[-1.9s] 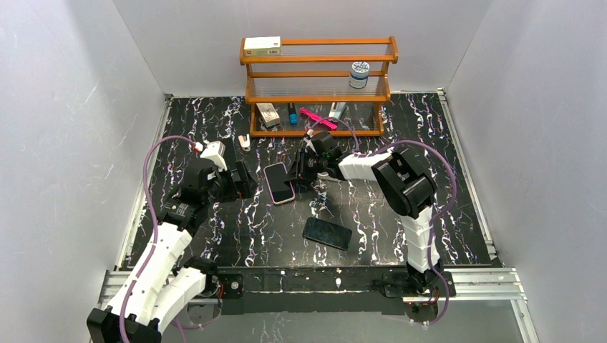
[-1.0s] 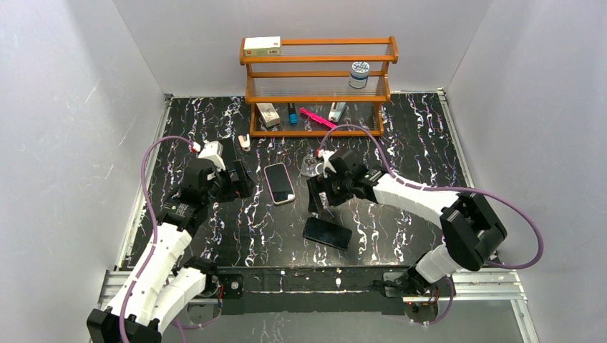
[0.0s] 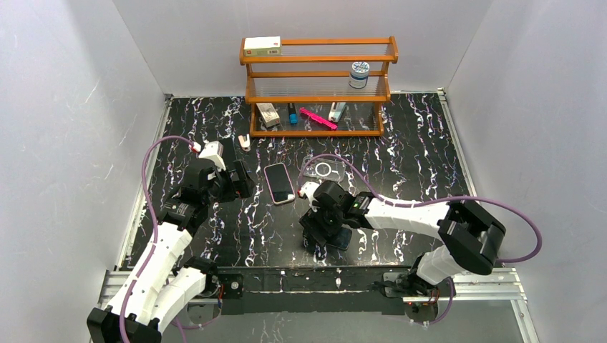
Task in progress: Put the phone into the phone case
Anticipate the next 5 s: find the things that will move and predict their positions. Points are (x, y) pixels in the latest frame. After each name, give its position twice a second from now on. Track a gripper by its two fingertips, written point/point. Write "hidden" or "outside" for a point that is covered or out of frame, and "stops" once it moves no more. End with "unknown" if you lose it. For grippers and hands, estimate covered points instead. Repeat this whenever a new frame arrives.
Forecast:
pink phone case: hidden hidden (199, 181) (199, 181) (199, 181) (207, 181) (223, 189) (245, 197) (254, 210) (265, 221) (270, 226)
robot's left gripper: (227, 187)/(254, 182) (224, 187)/(251, 182) (217, 196)/(245, 187) (195, 193)/(216, 181) (180, 195)/(197, 183) (190, 187)/(191, 187) (199, 199)/(200, 199) (233, 202)/(233, 202) (240, 216)/(240, 216) (253, 227)/(253, 226) (256, 231)/(258, 230)
robot's right gripper: (313, 239)/(328, 220) (311, 239)/(325, 221) (313, 234)/(328, 218) (319, 216)/(334, 207) (314, 218)/(332, 206) (316, 219)/(336, 208) (318, 230)/(336, 216) (318, 236)/(335, 219) (318, 234)/(332, 218) (316, 230)/(331, 218) (315, 229)/(331, 218)

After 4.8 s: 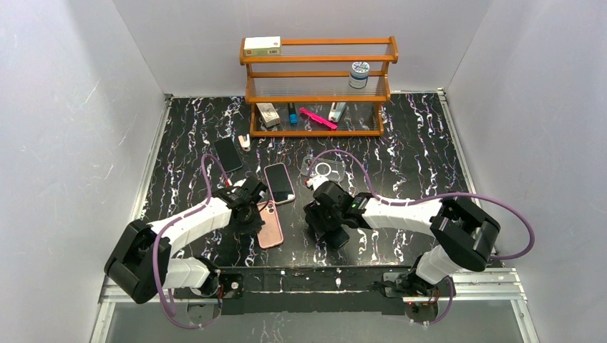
black phone: (327, 227) (327, 229) (322, 230) (312, 231) (306, 231) (296, 229) (285, 226) stops
pink phone case: (269, 225) (273, 227) (275, 229) (274, 229) (276, 229) (279, 230) (283, 230) stops
robot's left gripper: (256, 231)/(257, 230) (261, 235)/(262, 234) (252, 226)/(266, 220) (250, 219)/(262, 212) (257, 225)/(265, 221) (267, 230)/(269, 228) (263, 228)/(271, 222) (242, 203)/(256, 194) (245, 207)/(260, 198) (250, 214)/(264, 205) (256, 221)/(268, 214)
robot's right gripper: (315, 229)/(332, 218) (315, 229)/(332, 220) (312, 229)/(330, 222) (301, 227)/(319, 221) (294, 225)/(312, 221) (286, 224)/(303, 221) (274, 218)/(290, 217) (271, 217)/(287, 216) (271, 220)/(288, 218) stops

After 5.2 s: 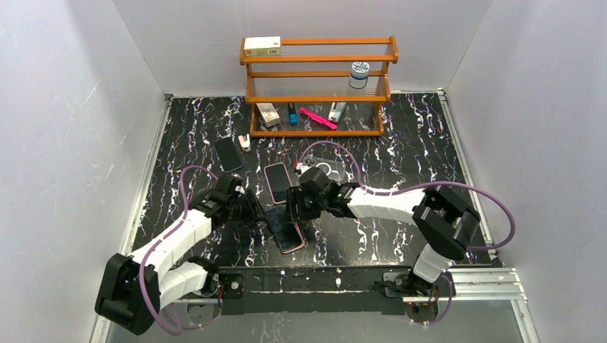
robot's left gripper: (258, 226)/(269, 219) (263, 226)/(271, 221) (267, 224)/(274, 219) (266, 226)/(277, 218) (267, 227)/(274, 222) (273, 224)/(275, 222) (276, 224)/(279, 222) stops

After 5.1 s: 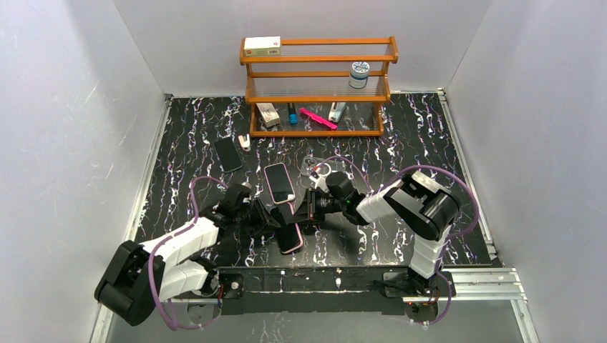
black phone: (285, 227) (290, 205) (294, 191) (295, 187) (296, 187) (297, 194) (300, 194) (302, 200) (301, 202) (300, 188) (303, 182)
pink phone case: (286, 227) (291, 205) (294, 191) (295, 187) (296, 187) (297, 194) (300, 194) (302, 200) (301, 202) (300, 188) (303, 182)
robot's left gripper: (276, 229)/(280, 226) (272, 208)/(290, 197) (277, 192)/(292, 184) (291, 183)/(293, 181) (292, 182)/(295, 179) (290, 180)/(294, 175) (296, 176)/(296, 176) (300, 185)/(300, 185) (297, 187)/(301, 186) (296, 189)/(297, 188) (296, 194)/(299, 192)
robot's right gripper: (289, 221)/(290, 221) (295, 200)/(296, 200) (300, 186)/(300, 186) (302, 180)/(302, 181) (303, 179)/(303, 179) (303, 187)/(303, 187) (306, 189)/(306, 189) (304, 186)/(302, 185) (301, 181)/(301, 181) (304, 169)/(304, 169) (309, 161)/(309, 162)

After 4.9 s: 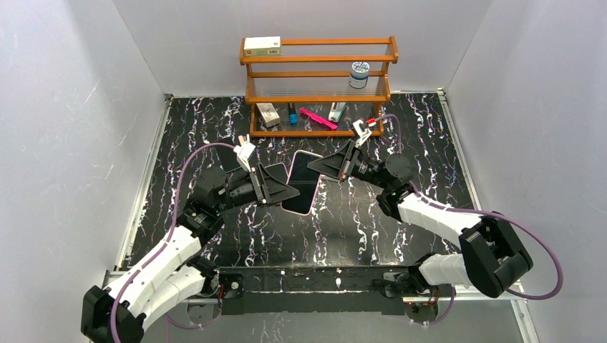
black phone: (303, 182) (304, 185) (306, 197) (307, 203) (308, 207) (307, 208) (306, 206) (305, 207) (304, 209) (297, 207) (265, 199)
pink phone case: (303, 182) (304, 185) (306, 197) (307, 203) (308, 207) (307, 208) (306, 206) (305, 207) (304, 209) (297, 207) (265, 199)
robot's left gripper: (296, 193)/(299, 191) (296, 197)/(298, 196) (298, 191)/(303, 188) (294, 177)/(299, 175) (298, 177)/(299, 177) (289, 181)/(296, 180) (293, 188)/(299, 186) (299, 189)/(300, 188) (297, 190)/(297, 190) (286, 191)/(287, 190) (248, 187)/(250, 185)
robot's right gripper: (308, 163)/(307, 164) (309, 165)/(309, 165) (308, 177)/(308, 177) (308, 186)/(307, 186) (308, 188)/(308, 188) (306, 189)/(306, 189) (306, 186)/(306, 186) (306, 186)/(306, 187) (309, 188)/(310, 188) (311, 185)/(315, 189) (313, 183)/(325, 186)

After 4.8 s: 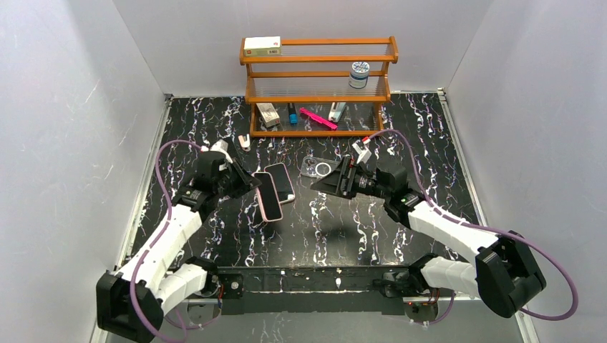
black phone: (267, 196) (259, 206) (253, 212) stops
pink phone case: (267, 196) (259, 206) (253, 212) stops
clear phone case with white ring: (322, 170) (322, 170) (322, 170) (322, 170) (322, 170) (322, 170) (319, 169) (316, 169) (323, 194) (326, 202) (327, 204)
robot's left gripper: (258, 183)/(259, 182) (245, 198)/(246, 197) (237, 207)/(244, 200) (233, 202)/(253, 188) (238, 199)/(258, 189) (238, 197)/(257, 187) (237, 196)/(257, 186) (235, 197)/(255, 187) (229, 198)/(250, 186) (214, 192)/(238, 177) (211, 166)/(233, 153)
robot's right gripper: (312, 185)/(321, 189) (315, 189)/(329, 190) (320, 191)/(336, 194) (326, 187)/(342, 196) (327, 171)/(339, 172) (335, 167)/(348, 161) (332, 167)/(339, 163) (333, 178)/(333, 178) (340, 210)/(340, 210) (333, 211)/(346, 213) (321, 202)/(344, 203)

